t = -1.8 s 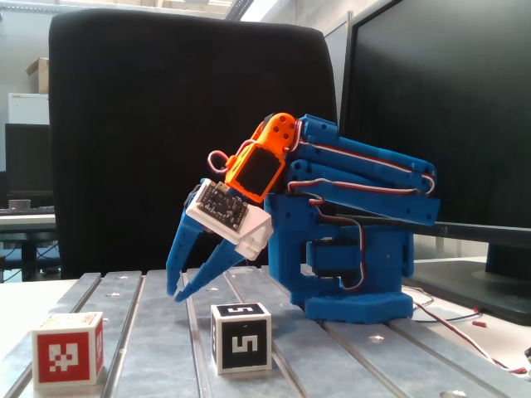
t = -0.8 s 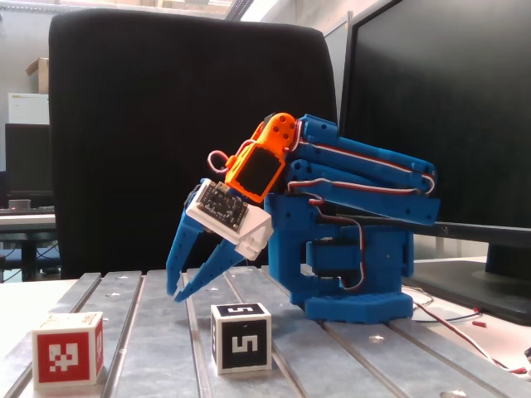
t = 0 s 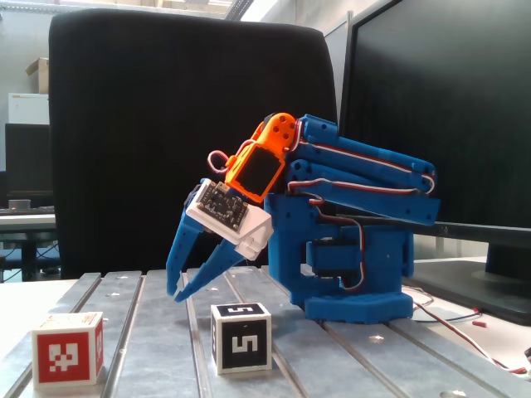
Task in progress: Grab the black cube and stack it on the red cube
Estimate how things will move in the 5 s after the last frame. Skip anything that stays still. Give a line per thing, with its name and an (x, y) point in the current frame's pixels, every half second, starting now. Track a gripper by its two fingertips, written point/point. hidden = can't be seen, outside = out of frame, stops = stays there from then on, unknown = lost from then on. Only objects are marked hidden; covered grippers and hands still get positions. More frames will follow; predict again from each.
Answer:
gripper: (179, 301)/(179, 301) (165, 294)/(165, 294) (158, 268)/(157, 267) (147, 251)/(147, 250) (170, 261)/(169, 260) (174, 260)/(174, 260) (243, 282)/(243, 282) (257, 297)/(257, 297) (260, 306)/(207, 307) (270, 315)/(209, 320) (272, 339)/(210, 346)

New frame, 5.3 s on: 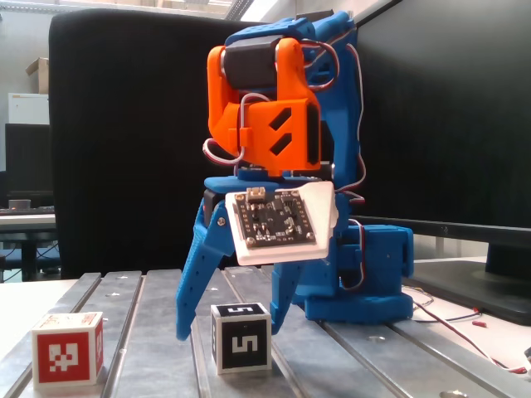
black cube with white markers: (241, 338) (241, 338) (241, 338) (241, 338) (245, 338) (224, 315) (196, 288) (168, 264) (136, 259) (80, 253) (56, 263)
gripper: (270, 341)/(208, 348) (272, 352)/(211, 361) (272, 352)/(212, 361) (272, 352)/(226, 359) (272, 352)/(233, 358) (269, 350)/(230, 355) (249, 317)/(209, 323) (187, 280)/(152, 285) (152, 274)/(129, 281) (95, 268)/(73, 275) (70, 277)/(54, 284)

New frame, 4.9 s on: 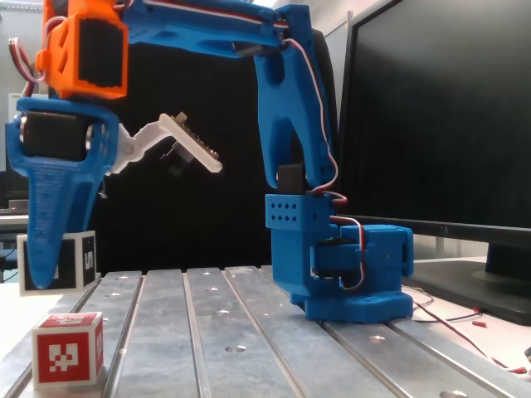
black cube with white markers: (57, 263) (53, 262) (56, 284) (62, 288) (66, 290) stops
gripper: (70, 277)/(53, 283) (60, 277)/(44, 283) (67, 296)/(52, 304) (72, 299)/(58, 308) (76, 301)/(62, 310) (76, 301)/(61, 310) (76, 301)/(60, 311) (80, 299)/(54, 317) (83, 290)/(58, 306) (84, 247)/(61, 255) (57, 203)/(13, 201)

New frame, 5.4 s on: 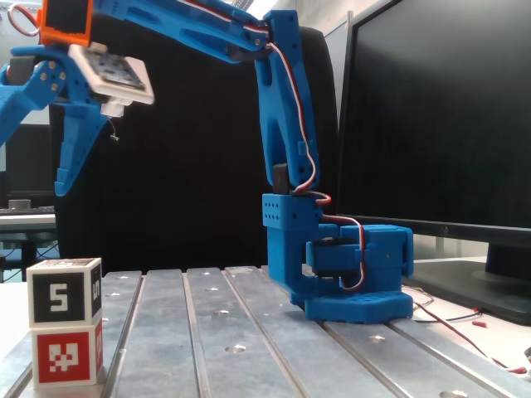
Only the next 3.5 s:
gripper: (52, 196)/outside (59, 221)/(16, 218) (95, 240)/(69, 232) (123, 246)/(118, 243) (136, 251)/(135, 250) (144, 267)/(143, 266) (164, 292)/(163, 292) (165, 293)/(164, 292)

